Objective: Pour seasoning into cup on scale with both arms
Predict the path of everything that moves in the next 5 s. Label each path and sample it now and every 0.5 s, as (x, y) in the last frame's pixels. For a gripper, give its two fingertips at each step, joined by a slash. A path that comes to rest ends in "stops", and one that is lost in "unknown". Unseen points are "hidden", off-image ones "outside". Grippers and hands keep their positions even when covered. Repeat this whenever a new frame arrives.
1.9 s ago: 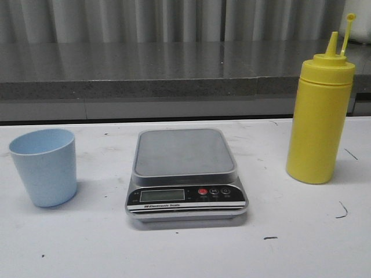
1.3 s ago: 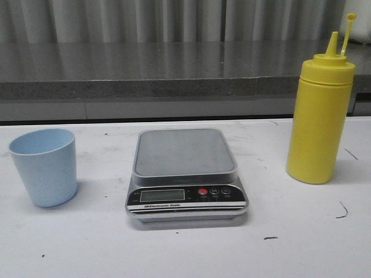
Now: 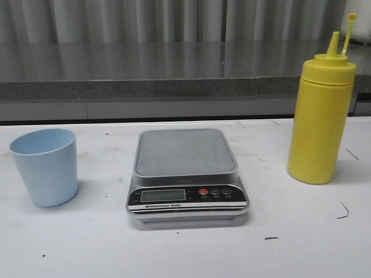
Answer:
light blue cup: (46, 167) (46, 167) (46, 167) (46, 167) (46, 167) (46, 167) (55, 151) (93, 126) (167, 126) (178, 125) (179, 125)
robot's left gripper: outside outside outside outside (52, 104)/(82, 110) (68, 161)/(95, 169) (72, 166)/(73, 167) (136, 104)/(137, 104) (203, 128)/(204, 128) (204, 105)/(223, 111) (206, 51)/(216, 53)

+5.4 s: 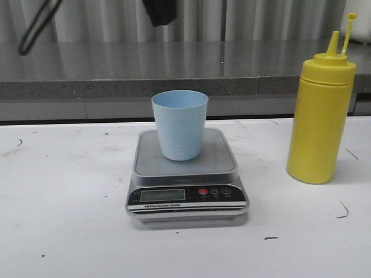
yellow squeeze bottle: (321, 116) (321, 116) (321, 116) (321, 116) (321, 116) (321, 116) (321, 116) (321, 116) (321, 115) (316, 100) (303, 69)
robot's left gripper: (159, 24)/(159, 24) outside outside outside outside stops
robot's right gripper: outside outside outside outside outside (338, 72)/outside (309, 136)/(353, 135) (304, 132)/(348, 135) (288, 137)/(328, 139) (289, 133)/(324, 135) (283, 95)/(312, 78)

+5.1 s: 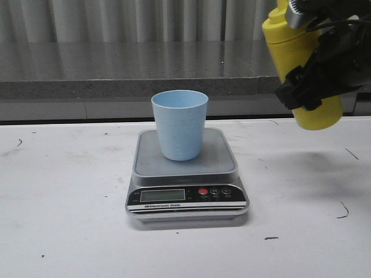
yellow squeeze bottle: (301, 65) (271, 53) (241, 42) (251, 30) (262, 18) (273, 8) (303, 41) (306, 78) (308, 107) (309, 114) (310, 114)
robot's right gripper: (283, 94)/(310, 75) (273, 67)/(285, 35) (241, 69)/(241, 36) (232, 64)/(228, 32) (245, 56)/(259, 26) (252, 20)/(285, 10) (288, 62)/(328, 60) (273, 93)/(308, 90) (279, 129)/(314, 128) (278, 134)/(313, 132) (277, 132)/(315, 130)

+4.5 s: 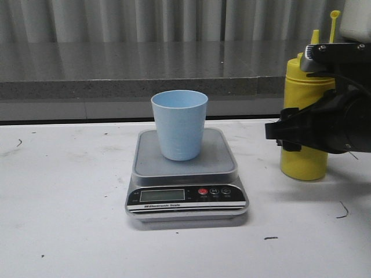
robot's right gripper: (278, 134)/(313, 132) (278, 133)/(314, 132) (273, 119)/(317, 117) (295, 111)/(343, 107) (366, 41)/outside outside outside stops

